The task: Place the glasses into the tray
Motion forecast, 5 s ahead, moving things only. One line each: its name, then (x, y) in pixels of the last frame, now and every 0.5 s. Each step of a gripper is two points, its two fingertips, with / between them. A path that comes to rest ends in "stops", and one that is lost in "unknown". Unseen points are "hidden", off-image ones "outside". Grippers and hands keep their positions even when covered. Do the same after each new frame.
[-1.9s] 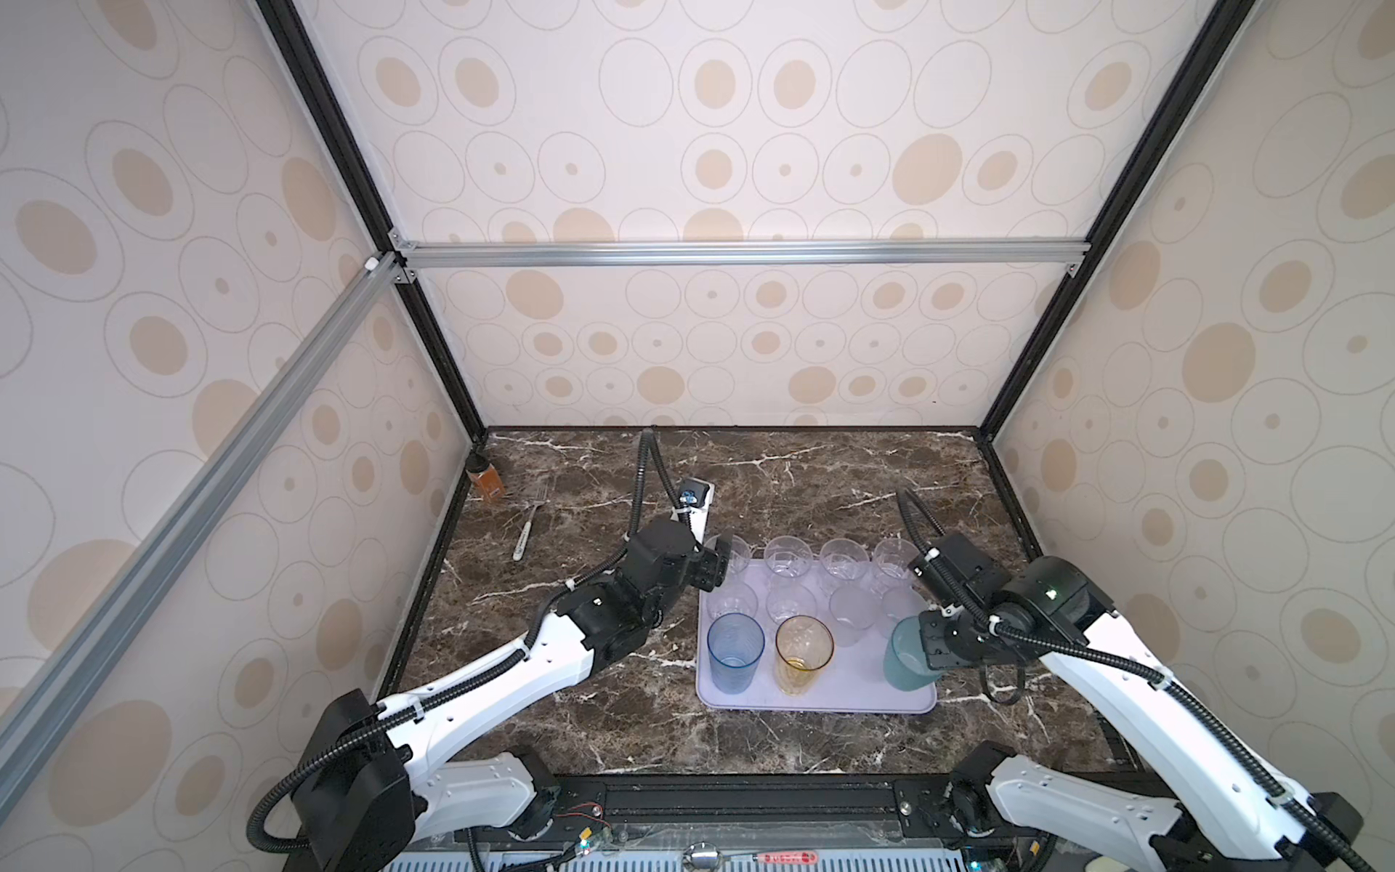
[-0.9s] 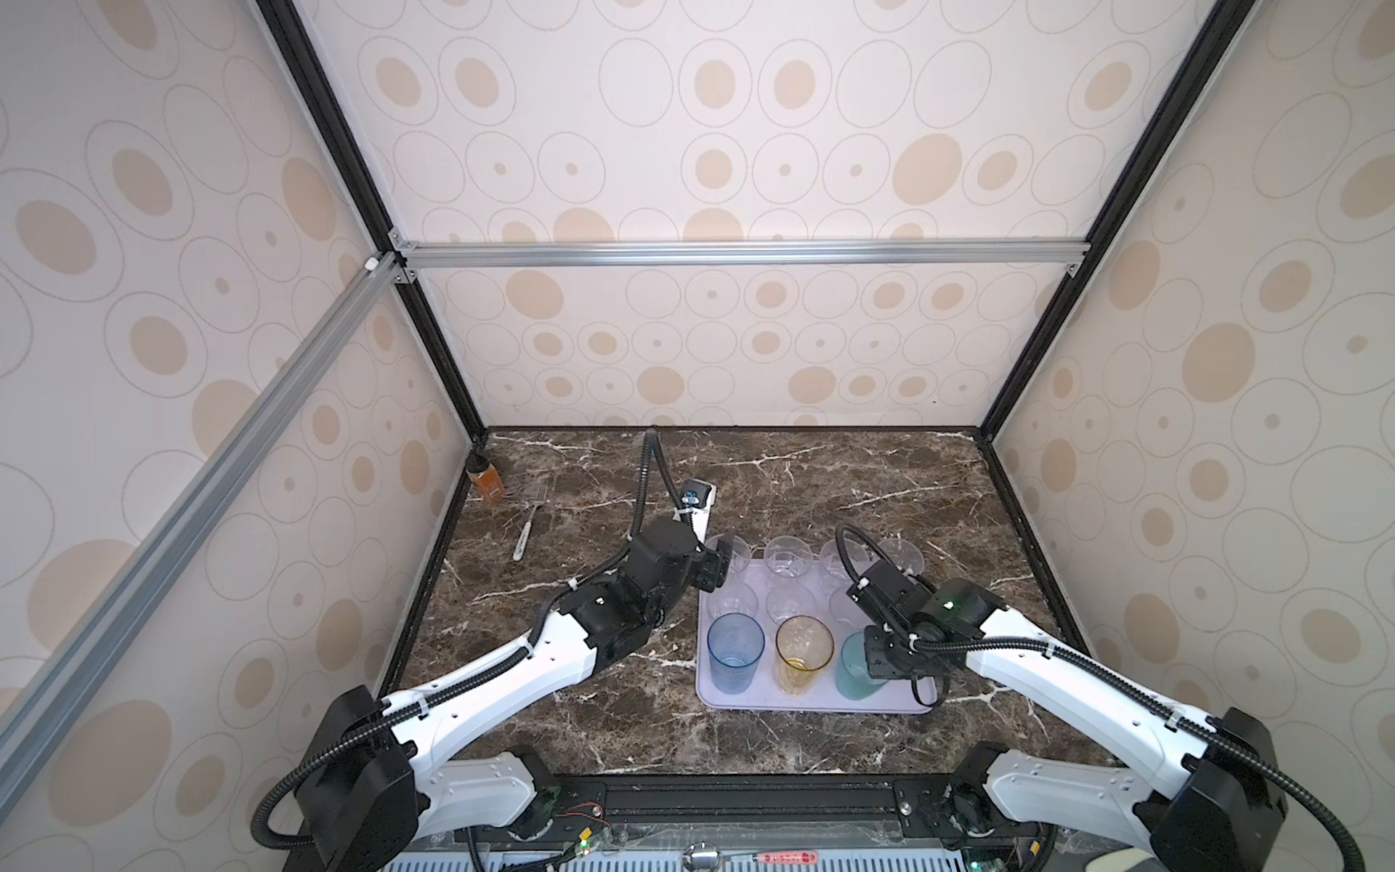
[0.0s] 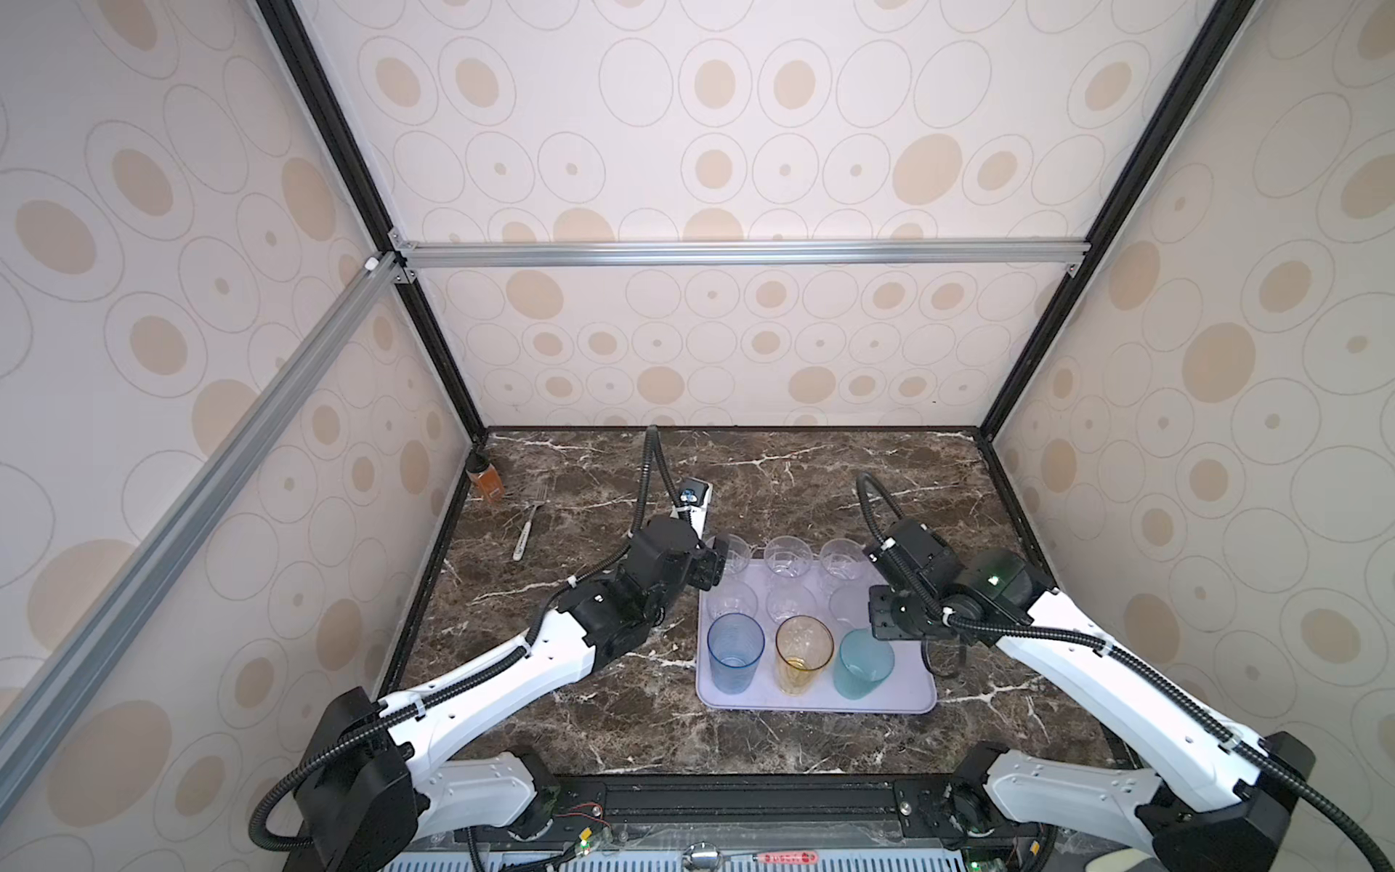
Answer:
pink glass: hidden (593, 639) (593, 639) (593, 639) (593, 639) (597, 628) (605, 597) (662, 563) (746, 534) (863, 555) (932, 617)
robot's left gripper: (684, 518)/(725, 532) (635, 511)/(678, 521) (543, 558)/(587, 552) (499, 590)/(538, 571) (502, 592)/(541, 573) (504, 592)/(542, 573) (482, 549)/(525, 530) (543, 520)/(589, 511) (637, 517)/(683, 521) (715, 521)/(760, 535) (714, 518)/(762, 536)
robot's right gripper: (874, 615)/(896, 616) (792, 543)/(813, 543) (659, 554)/(678, 550) (608, 597)/(626, 591) (595, 614)/(609, 609) (608, 613)/(609, 613) (616, 575)/(617, 574) (674, 537)/(674, 537) (759, 519)/(760, 519) (900, 542)/(901, 542) (973, 625)/(974, 625)

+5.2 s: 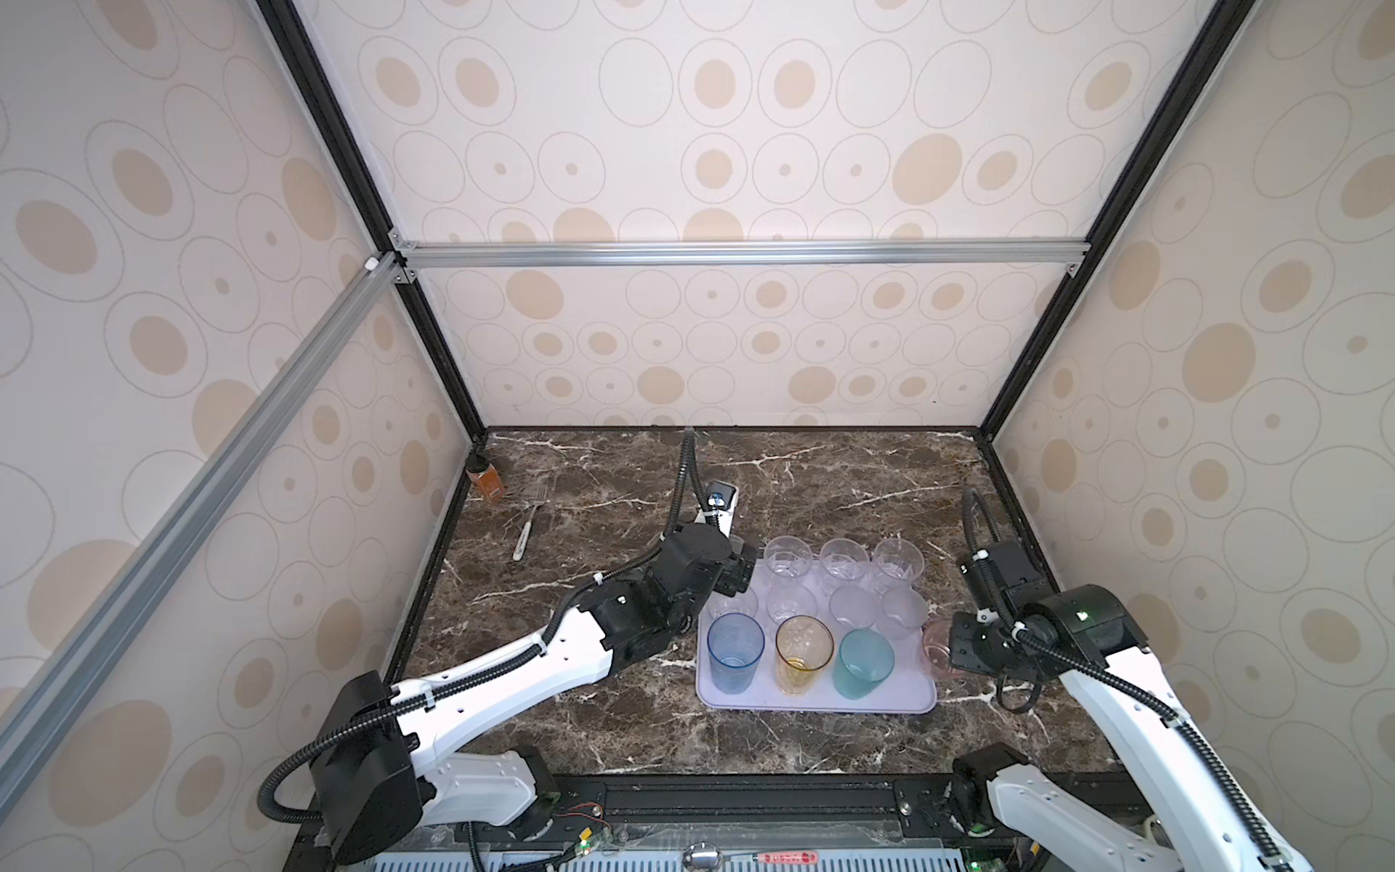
teal glass: (863, 663) (863, 663) (863, 663) (863, 663) (863, 663) (863, 663) (863, 663) (863, 663) (863, 663) (847, 652) (814, 629)
pink glass: (944, 645) (933, 657) (924, 664) (915, 671) (915, 671) (918, 671) (918, 671) (918, 671) (918, 671) (899, 664) (860, 647)
lavender tray: (813, 637) (813, 637) (813, 637) (813, 637) (813, 637) (813, 637) (813, 637) (813, 637) (813, 637) (801, 626) (776, 602)
blue glass: (735, 650) (735, 650) (735, 650) (735, 650) (735, 650) (735, 650) (735, 650) (735, 650) (735, 650) (721, 633) (694, 599)
yellow glass: (802, 652) (802, 652) (802, 652) (802, 652) (802, 652) (802, 652) (802, 652) (802, 652) (802, 652) (787, 639) (756, 610)
robot's left gripper: (703, 519)/(751, 536) (686, 521)/(734, 537) (675, 521)/(723, 535) (673, 522)/(721, 536) (671, 522)/(719, 536) (622, 518)/(670, 524) (626, 567)/(670, 572) stops
robot's right gripper: (971, 652)/(972, 652) (962, 670)/(963, 671) (950, 684)/(951, 685) (940, 680)/(941, 681) (929, 673)/(948, 683) (958, 622)/(980, 637) (936, 640)/(949, 653) (931, 649)/(939, 657) (929, 651)/(932, 654) (925, 651)/(928, 654) (874, 626)/(875, 627)

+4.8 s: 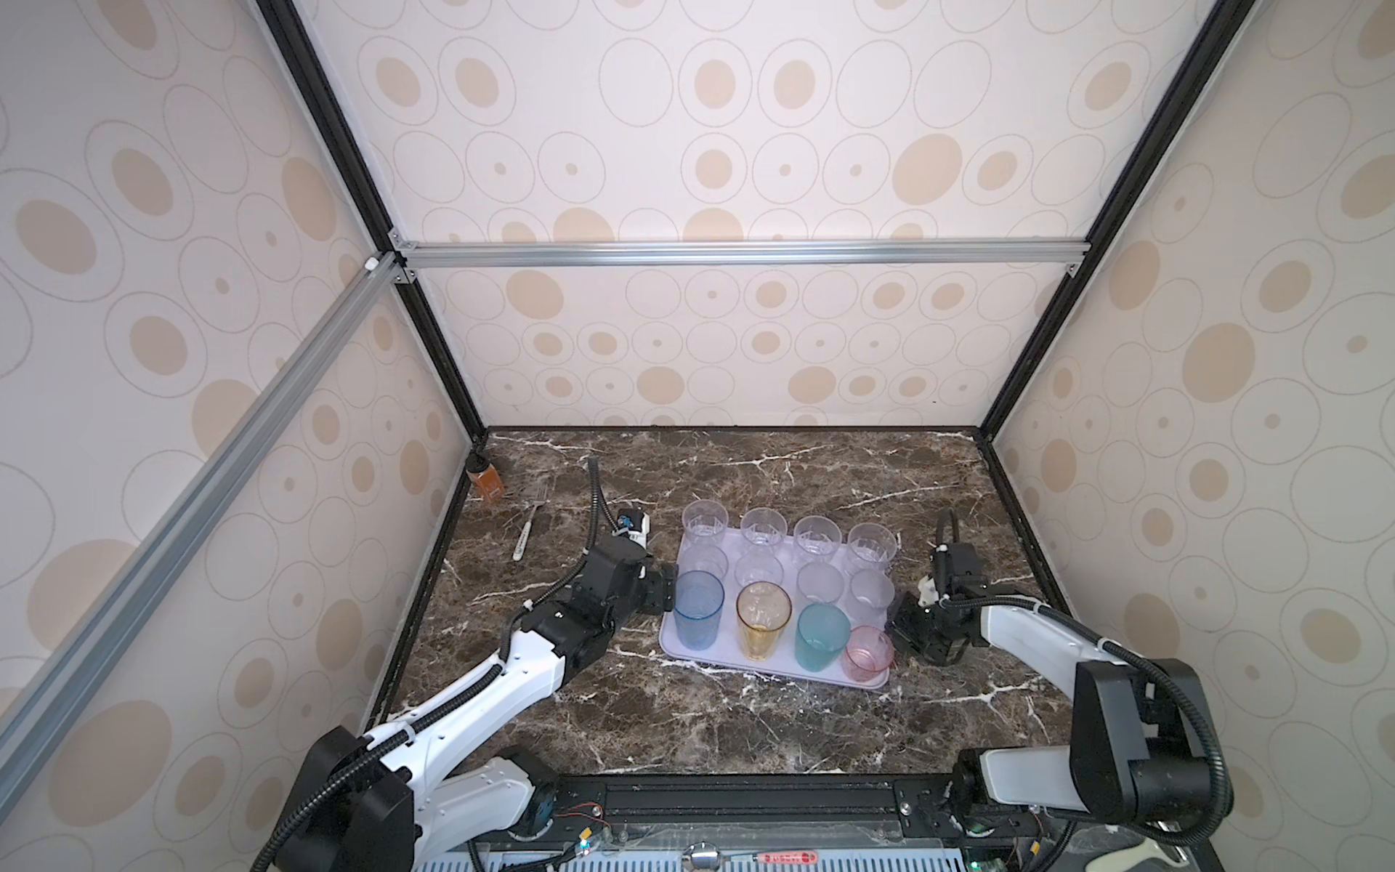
pink glass: (868, 652) (846, 637) (861, 623) stops
yellow glass: (763, 617) (743, 595) (761, 593) stops
robot's left gripper: (632, 564)/(674, 568) (630, 562)/(673, 566) (628, 558)/(671, 562) (616, 552)/(660, 554) (559, 542)/(608, 537) (524, 562)/(575, 551) (517, 560)/(568, 553) (517, 552)/(572, 546) stops
robot's right gripper: (887, 634)/(889, 635) (872, 621)/(872, 622) (882, 604)/(882, 604) (898, 585)/(911, 590) (930, 545)/(976, 562) (926, 533)/(971, 546) (921, 546)/(966, 555) (915, 547)/(960, 555) stops

